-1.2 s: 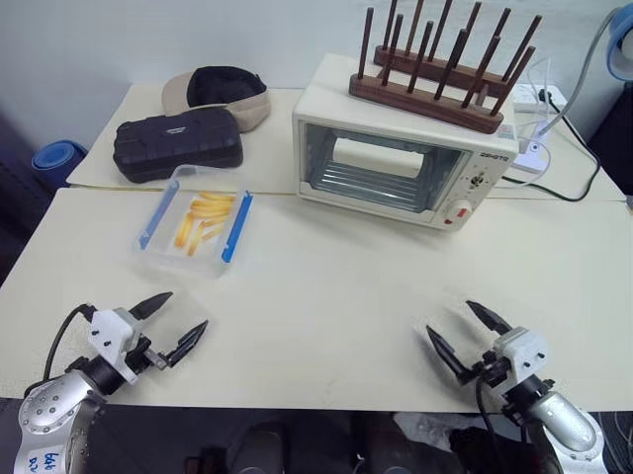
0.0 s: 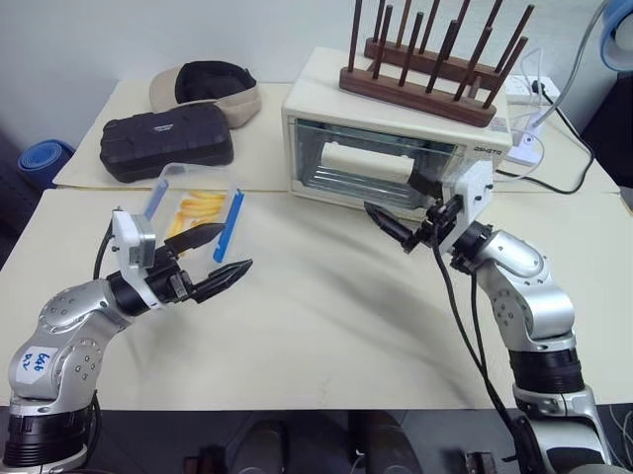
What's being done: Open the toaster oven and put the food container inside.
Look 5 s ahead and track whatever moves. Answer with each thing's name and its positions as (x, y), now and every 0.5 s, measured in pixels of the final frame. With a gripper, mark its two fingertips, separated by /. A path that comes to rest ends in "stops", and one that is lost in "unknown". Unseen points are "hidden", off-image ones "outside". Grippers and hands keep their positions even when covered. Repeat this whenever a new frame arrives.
clear food container with blue clips: (194, 217) (194, 217) (194, 217) (194, 217) (194, 217) (194, 217) (194, 218) (192, 218) (236, 220) (312, 225) (363, 225)
glass toaster oven door: (366, 170) (361, 196) (357, 220) (352, 244) stops
left gripper: (226, 226)/(252, 262) (253, 223)/(271, 246) (287, 228)/(296, 242) (320, 233)/(321, 237) (178, 231)/(210, 251) (92, 287)/(127, 289) (193, 244)/(197, 249) (174, 239)/(177, 244) (202, 222)/(205, 227) (272, 203)/(274, 209) (320, 194)/(321, 201)
right gripper: (404, 172)/(364, 203) (427, 216)/(387, 249) (458, 245)/(419, 278) (490, 274)/(450, 308) (436, 242)/(407, 288) (412, 234)/(387, 285) (410, 235)/(387, 287) (418, 251)/(393, 299) (432, 262)/(404, 308) (448, 268)/(414, 311) (449, 268)/(415, 306)

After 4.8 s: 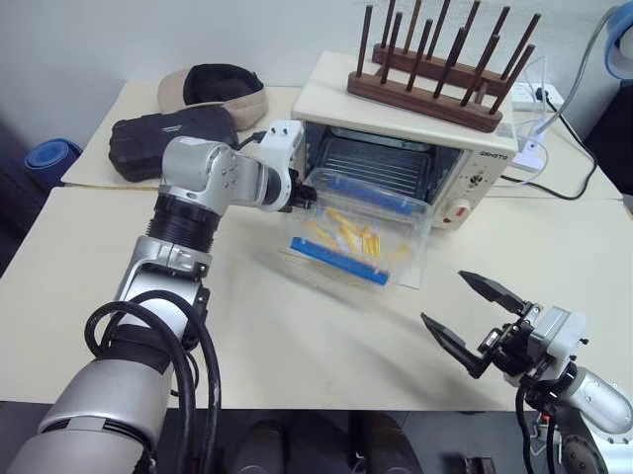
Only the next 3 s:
clear food container with blue clips: (358, 228) (365, 224) (369, 222) (375, 186) (375, 168) stops
glass toaster oven door: (352, 244) (352, 244) (352, 244) (352, 244) (352, 244) (353, 237) (357, 211)
left gripper: (315, 192)/(315, 199) (318, 215)/(320, 225) (315, 251)/(318, 265) (329, 211)/(334, 218) (313, 197)/(328, 212) (259, 236)/(266, 278) (248, 205)/(264, 245)
right gripper: (458, 272)/(420, 313) (426, 271)/(403, 295) (387, 275)/(385, 278) (392, 226)/(390, 229) (391, 217)/(388, 220) (449, 261)/(447, 263) (417, 228)/(414, 231)

